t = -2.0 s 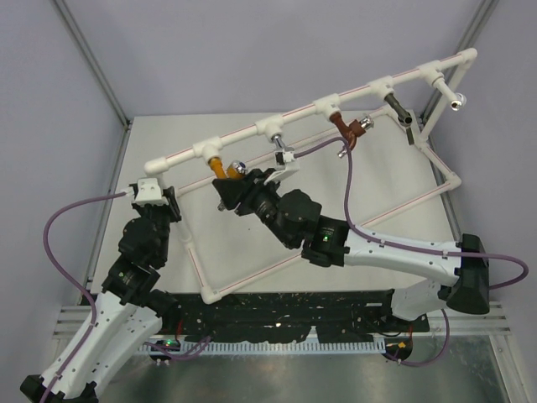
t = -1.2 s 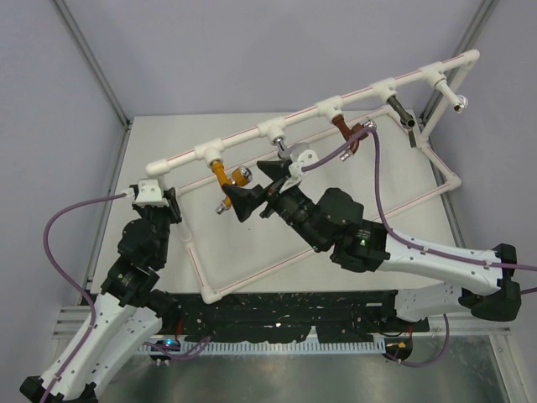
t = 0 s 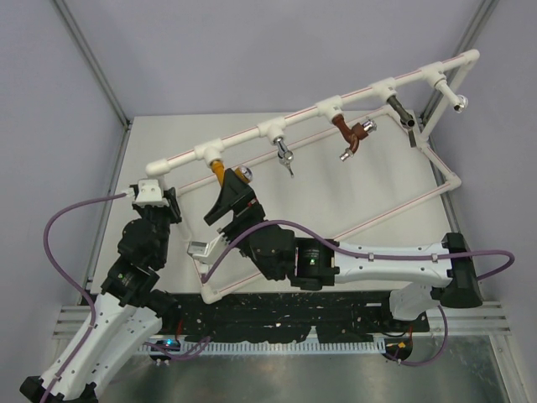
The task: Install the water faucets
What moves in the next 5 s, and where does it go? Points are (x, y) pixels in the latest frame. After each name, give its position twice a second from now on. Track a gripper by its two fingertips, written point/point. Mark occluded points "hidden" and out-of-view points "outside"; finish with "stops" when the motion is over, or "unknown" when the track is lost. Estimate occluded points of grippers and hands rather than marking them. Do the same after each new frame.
robot's right gripper: (236, 193)/(225, 172) (233, 182)/(225, 168) (223, 182)/(229, 170) (210, 183)/(222, 181) (226, 165)/(245, 165) (235, 202)/(262, 163) (234, 213)/(225, 190) (226, 190)/(211, 177) (214, 179)/(211, 170) (208, 178)/(221, 165) (220, 172)/(228, 174)

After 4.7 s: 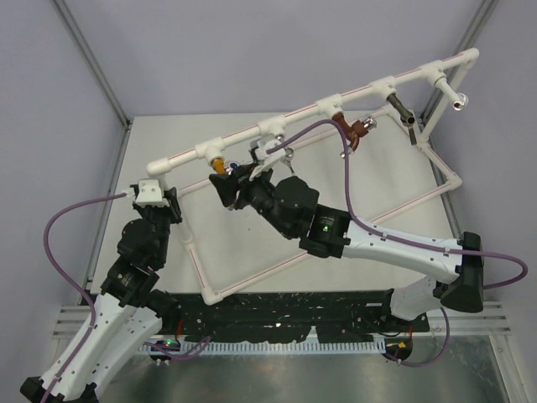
robot's right gripper: (213, 174)/(227, 167) (222, 163)/(237, 168) (245, 167)/(276, 135) (235, 202)/(230, 171) (231, 191)/(217, 172) (222, 179)/(221, 171) (212, 179)/(225, 172) (217, 168)/(227, 170) (231, 179)/(266, 156) (237, 213)/(235, 186) (233, 192)/(221, 176)

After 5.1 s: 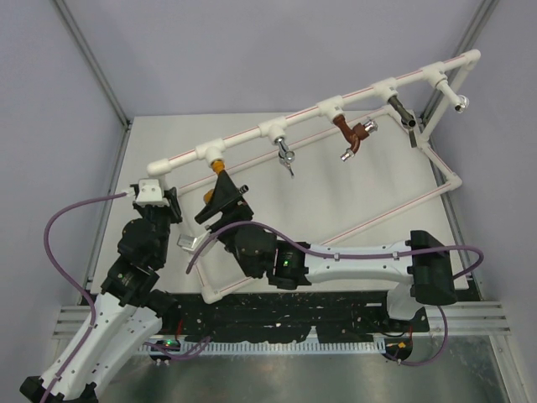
robot's right gripper: (230, 185)/(220, 172) (225, 173)/(224, 167) (216, 178)/(227, 172) (219, 164)/(232, 166) (234, 171)/(266, 146) (239, 209)/(234, 181) (236, 188)/(224, 170) (229, 177)/(228, 168) (212, 181)/(223, 177) (220, 162)/(234, 163) (221, 182)/(255, 154)

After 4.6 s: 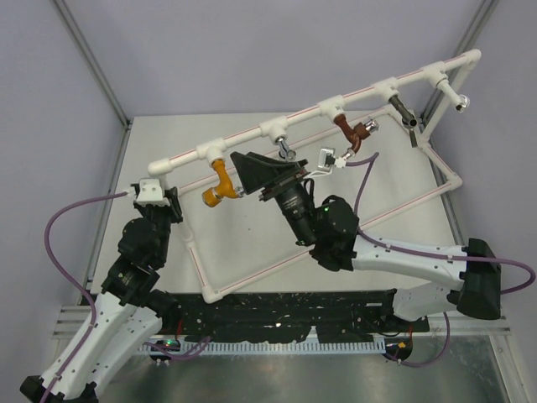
robot's right gripper: (232, 155)/(247, 154) (222, 196)/(252, 161) (234, 209)/(227, 185) (228, 181)/(219, 170) (221, 174)/(222, 166) (216, 176)/(227, 171) (231, 159)/(244, 163) (230, 185)/(260, 151) (238, 206)/(233, 178) (230, 180)/(224, 167) (222, 179)/(228, 170)

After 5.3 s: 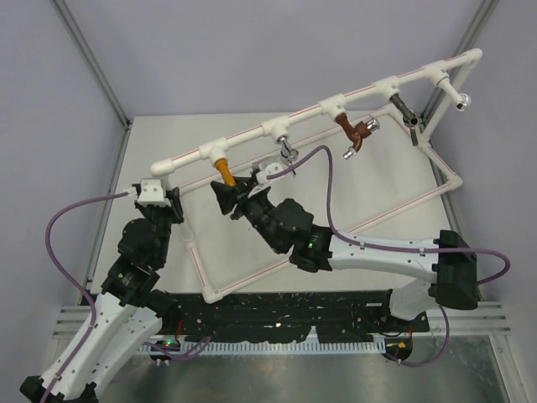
robot's left gripper: (168, 187)/(177, 187) (167, 187)/(176, 187) (167, 187)/(176, 187) (167, 187)/(176, 187) (167, 187)/(176, 187) (166, 187)/(175, 187) (167, 187)/(176, 187) (166, 188)/(176, 187) (166, 188)/(175, 187) (162, 187)/(181, 187) (129, 202)/(166, 202)
robot's right gripper: (214, 181)/(225, 176) (220, 171)/(230, 169) (229, 170)/(263, 143) (227, 213)/(223, 188) (225, 184)/(216, 173) (218, 177)/(217, 169) (213, 177)/(227, 168) (209, 178)/(229, 165) (261, 166)/(296, 144) (348, 190)/(384, 181) (386, 200)/(422, 197)

